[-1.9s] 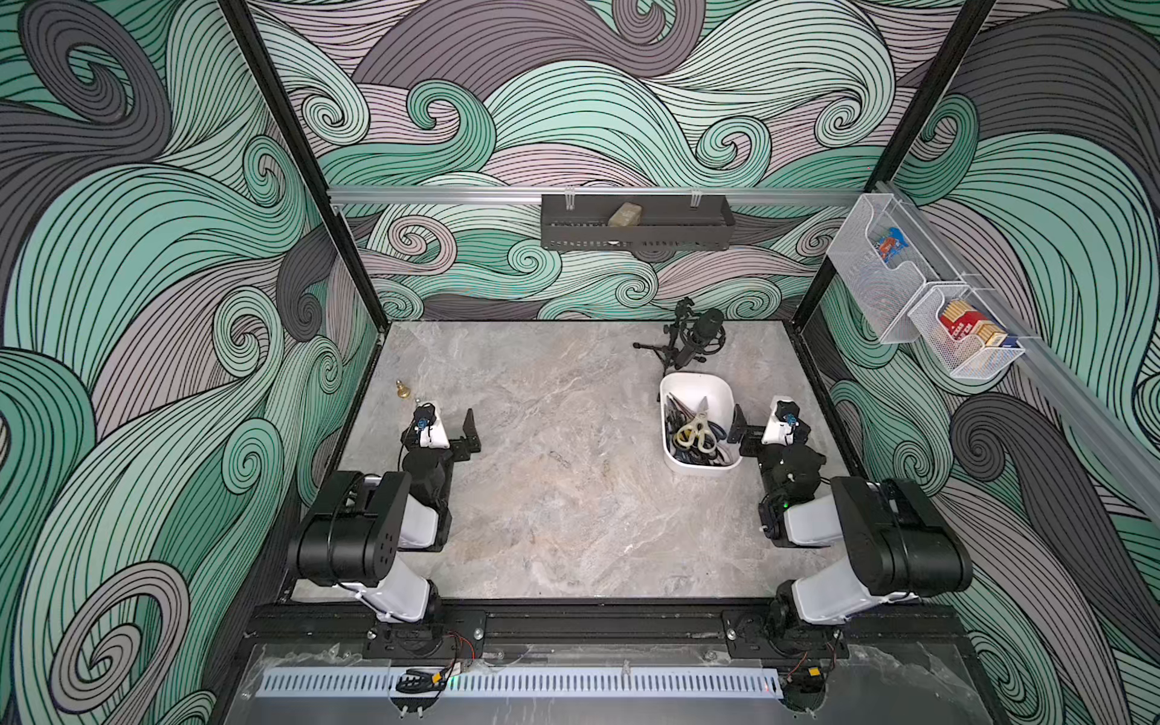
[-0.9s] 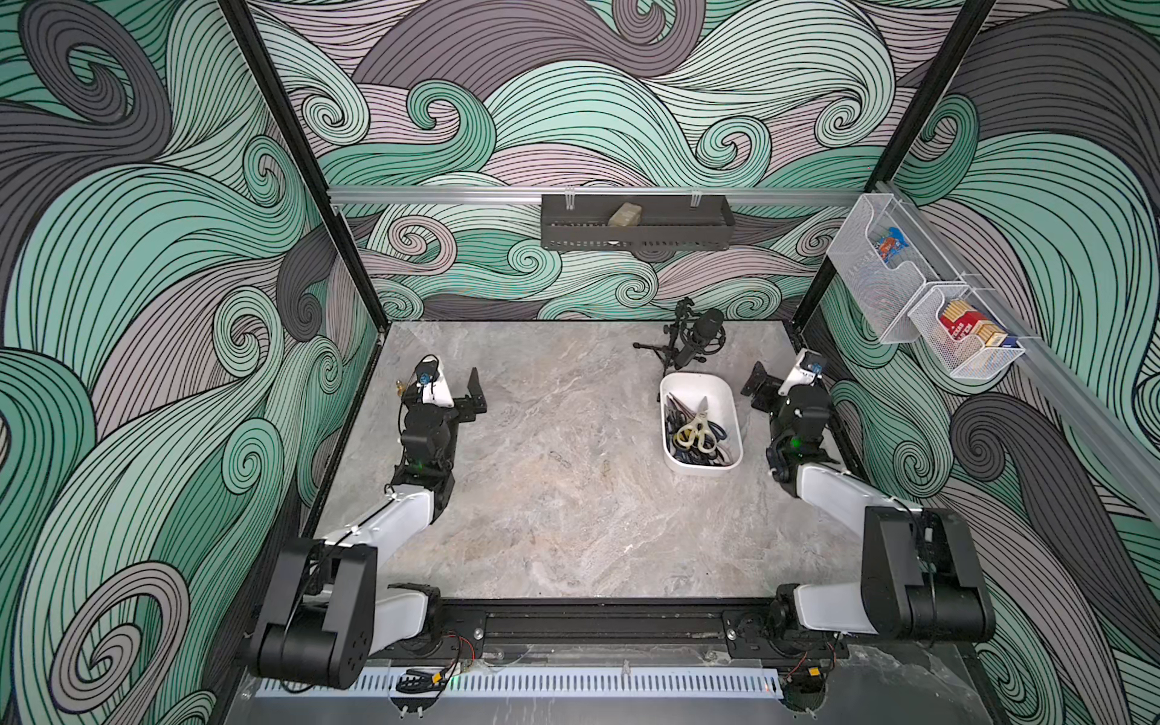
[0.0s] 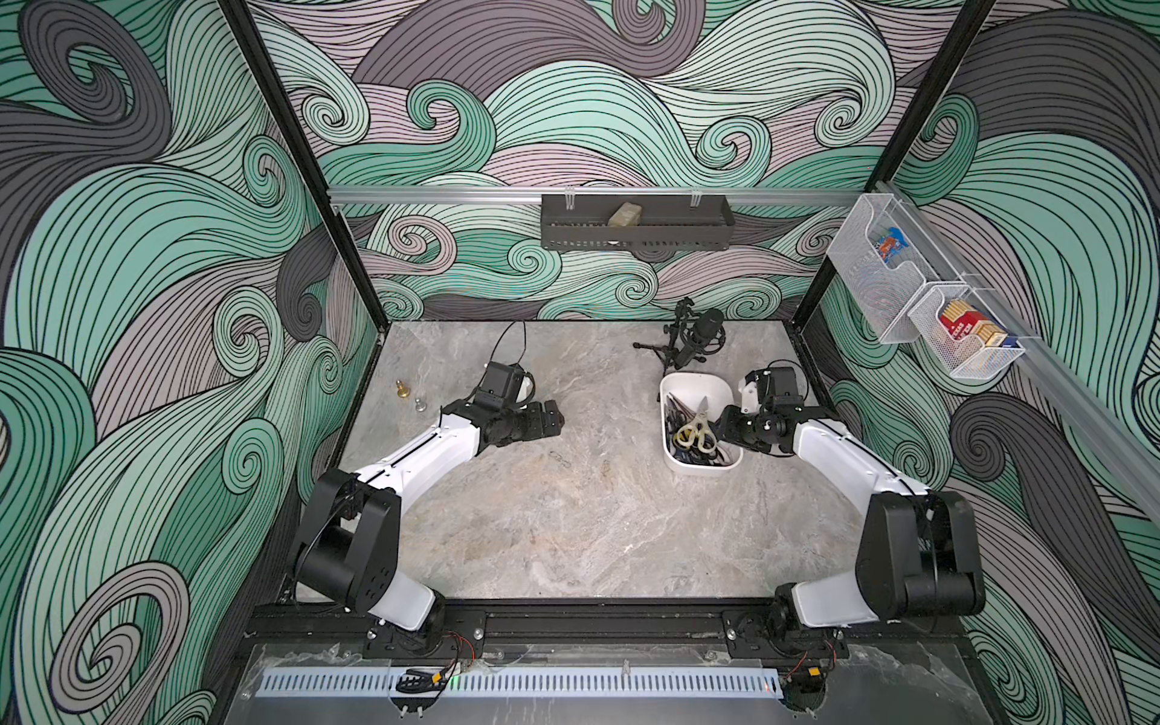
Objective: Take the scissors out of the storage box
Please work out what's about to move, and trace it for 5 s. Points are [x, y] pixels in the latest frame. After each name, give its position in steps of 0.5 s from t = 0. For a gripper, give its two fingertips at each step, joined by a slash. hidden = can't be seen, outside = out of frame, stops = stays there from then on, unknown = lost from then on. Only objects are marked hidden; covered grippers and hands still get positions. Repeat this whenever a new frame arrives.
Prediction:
cream-handled kitchen scissors: [698, 431] [698, 431] [698, 431] [699, 425] [688, 416] [645, 415] [617, 415] [609, 415] [604, 414] [581, 416] [514, 379]
left gripper: [553, 402]/[562, 428] [551, 404]/[559, 429] [548, 403]/[555, 428] [551, 404]/[560, 428] [575, 401]/[590, 414] [584, 408]/[599, 420] [594, 422]/[604, 432] [600, 431]/[605, 435] [597, 434]/[598, 437] [574, 432]/[575, 436] [509, 393]/[511, 397]
right gripper: [723, 410]/[714, 433] [719, 422]/[711, 441] [713, 432]/[709, 441] [714, 435]/[712, 440] [702, 433]/[700, 439] [659, 437]/[658, 442] [631, 435]/[631, 441] [624, 433]/[623, 441] [623, 424]/[621, 441] [617, 416]/[613, 439] [623, 424]/[621, 446]

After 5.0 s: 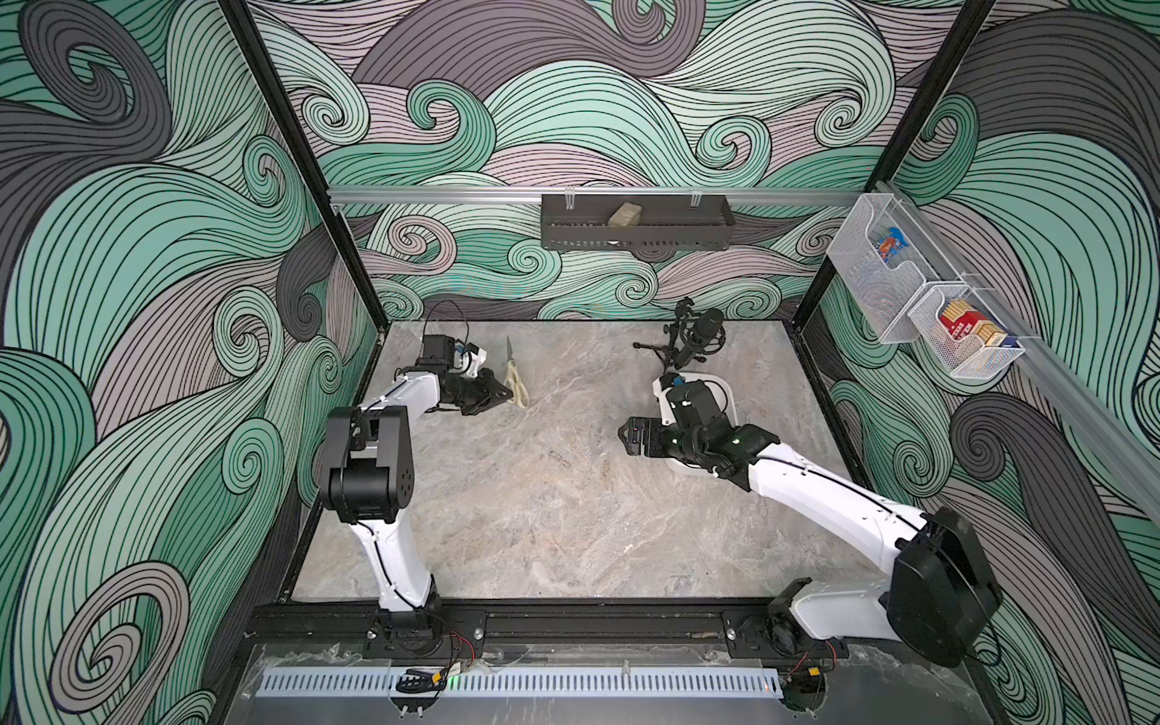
left gripper: [509, 393]/[511, 397] [504, 390]/[506, 393] [495, 393]/[497, 397] [488, 384]/[495, 393] [482, 357]/[493, 366] [522, 412]/[532, 421] [534, 422]/[544, 431] [533, 421]/[542, 430] [533, 420]/[542, 430] [533, 420]/[542, 430] [554, 420]/[563, 430]
right gripper: [623, 424]/[622, 446] [622, 430]/[618, 451] [623, 431]/[620, 451] [634, 428]/[631, 448] [689, 404]/[681, 424] [693, 402]/[687, 420] [691, 410]/[685, 424] [691, 414]/[686, 424] [691, 418]/[689, 424] stops

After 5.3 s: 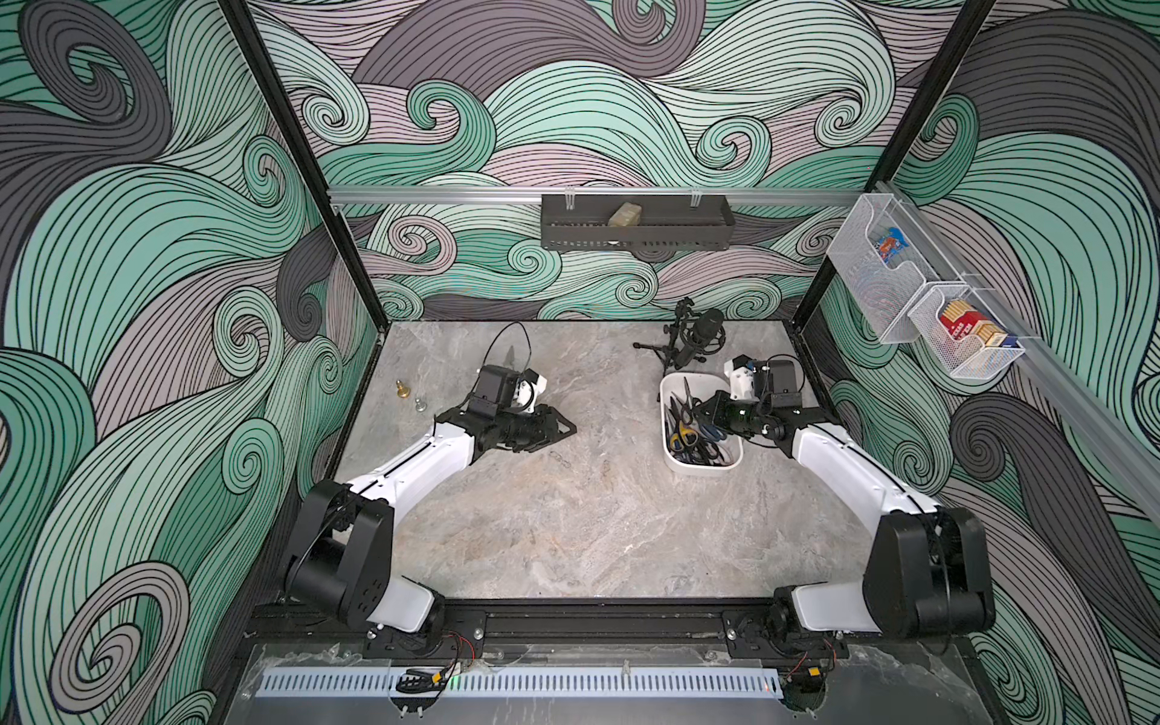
small black-handled scissors: [692, 406] [655, 403] [623, 401] [620, 401] [619, 401] [613, 399] [582, 396] [550, 391] [542, 389] stops
left gripper: [567, 420]/[576, 430] [583, 417]/[592, 426] [598, 413]/[607, 422] [607, 408]/[614, 417] [610, 408]/[612, 413] [606, 407]/[608, 411] [578, 403]/[580, 407] [549, 398]/[551, 401] [541, 393]/[544, 399] [540, 376]/[543, 388] [548, 351]/[550, 369]
right gripper: [698, 410]/[696, 415] [662, 407]/[661, 412] [630, 404]/[630, 410] [627, 404]/[627, 410] [627, 404]/[627, 410] [625, 400]/[634, 416] [631, 406]/[644, 423] [638, 418]/[651, 431] [640, 422]/[653, 435] [644, 420]/[656, 433] [649, 416]/[662, 429]

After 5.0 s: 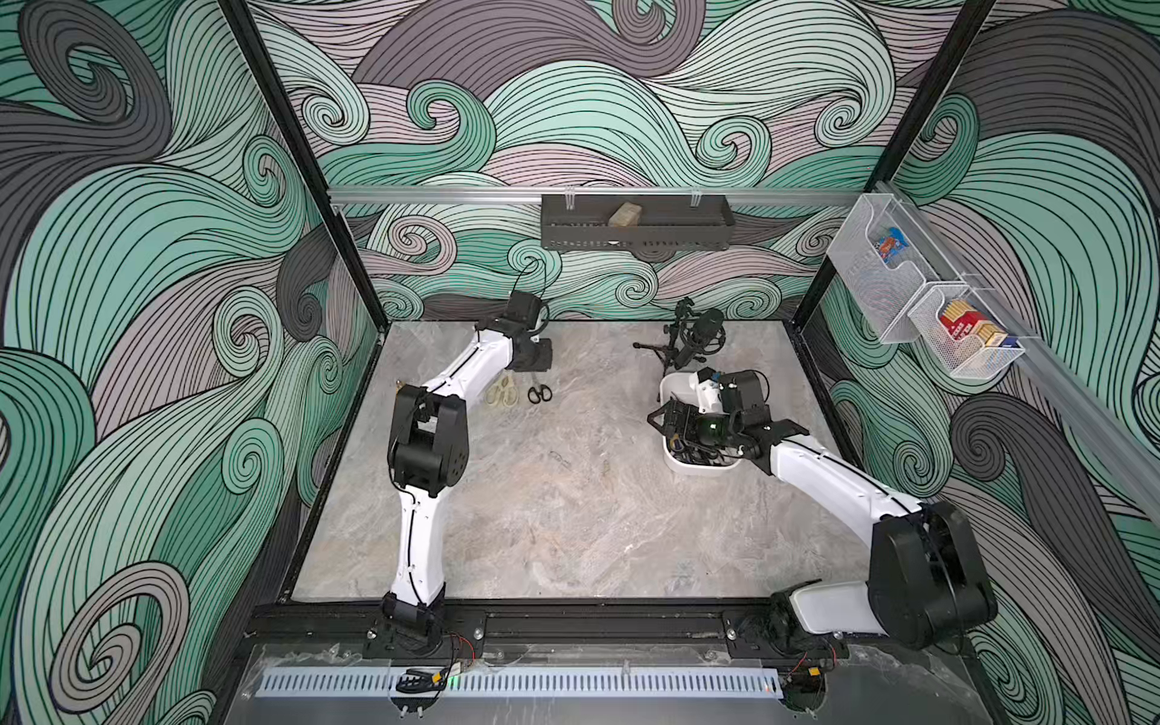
yellow and black scissors: hidden [683, 431] [683, 431] [683, 431] [685, 429] [689, 419] [682, 401] [644, 408] [625, 408] stops
left gripper: [547, 350]/[549, 368] [551, 373]/[560, 384] [545, 417]/[554, 427] [546, 417]/[555, 428] [547, 415]/[556, 426] [556, 417]/[566, 428] [581, 422]/[590, 432] [596, 415]/[605, 424] [608, 414]/[616, 423] [615, 418]/[619, 426] [615, 420]/[617, 426]
right gripper: [647, 417]/[660, 430] [683, 410]/[691, 424] [693, 422]/[699, 437] [695, 430]/[698, 437] [698, 429]/[700, 434] [701, 420]/[702, 425] [692, 405]/[693, 410] [653, 411]/[655, 417] [635, 411]/[637, 416] stops

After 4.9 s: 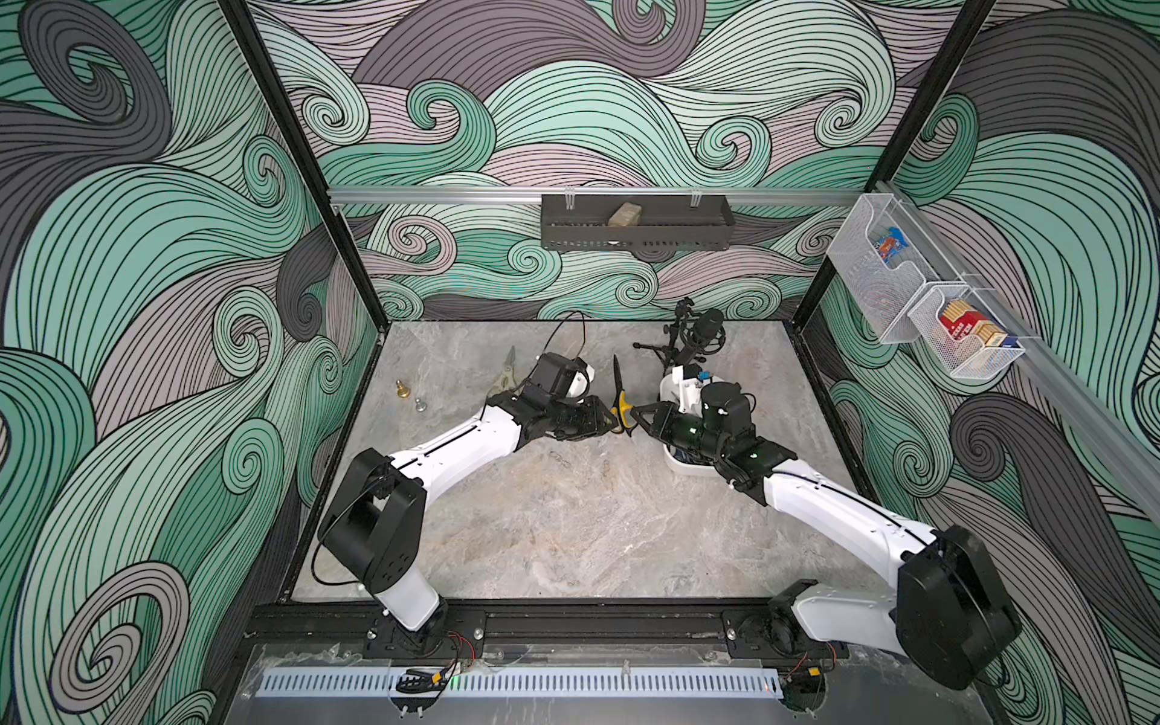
yellow and black scissors: [622, 404] [623, 404] [616, 398] [609, 391] [602, 384] [590, 386] [578, 387] stops
left gripper: [616, 420]/[618, 426] [613, 420]/[614, 426] [607, 413]/[608, 418] [601, 405]/[602, 410] [594, 397]/[596, 402] [584, 396]/[585, 401] [573, 395]/[576, 401] [567, 389]/[572, 400] [560, 354]/[562, 372] [534, 390]/[543, 404] [522, 391]/[532, 403]
right gripper: [631, 410]/[633, 415] [627, 408]/[636, 420] [639, 398]/[650, 413] [650, 387]/[664, 406] [662, 377]/[678, 399] [664, 392]/[679, 411] [672, 401]/[686, 419] [668, 414]/[681, 430] [661, 419]/[674, 434] stops

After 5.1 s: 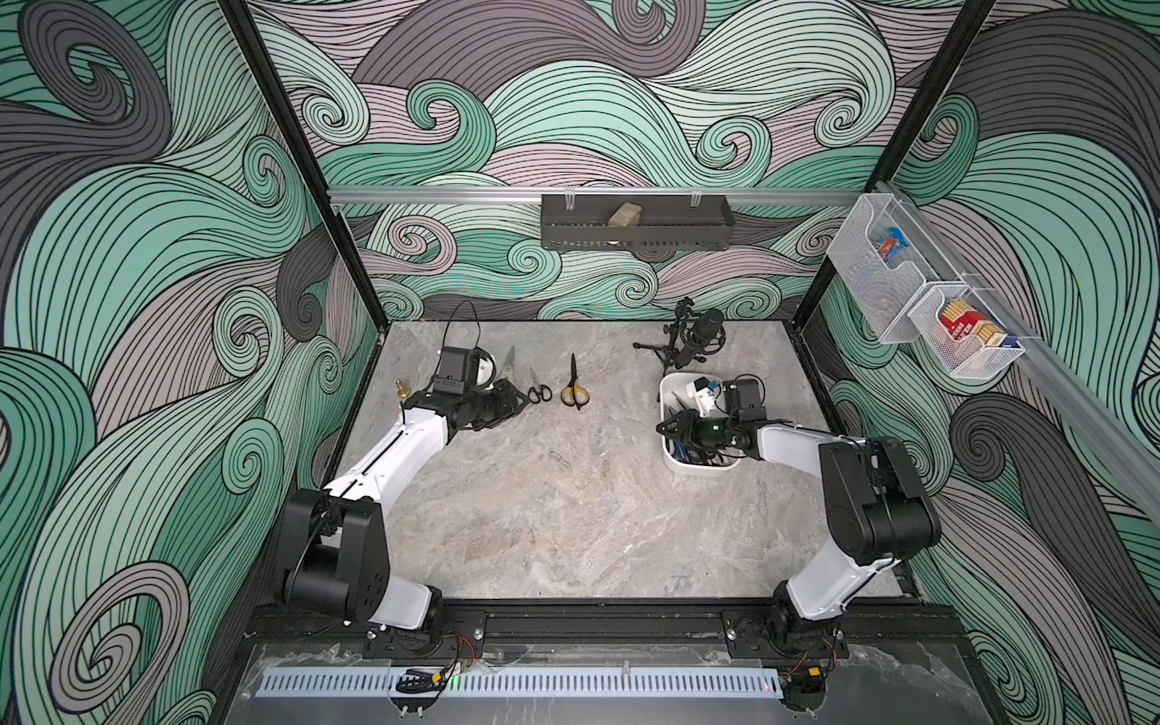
small black-handled scissors: [676, 433] [672, 428] [672, 424] [656, 406] [630, 397] [614, 393] stops
left gripper: [520, 391]/[529, 402] [518, 390]/[527, 401] [515, 390]/[526, 401] [508, 393]/[517, 403] [502, 404]/[511, 413] [498, 417]/[507, 426] [498, 419]/[507, 428] [497, 419]/[506, 428] [497, 414]/[506, 423] [510, 409]/[519, 418] [533, 411]/[542, 420]
right gripper: [658, 428]/[671, 437] [662, 427]/[668, 433] [666, 425]/[670, 430] [650, 408]/[654, 413] [624, 401]/[628, 406] [609, 399]/[613, 404] [603, 398]/[608, 405] [598, 393]/[605, 411] [601, 371]/[609, 389] [655, 388]/[658, 408] [692, 417]/[696, 437]

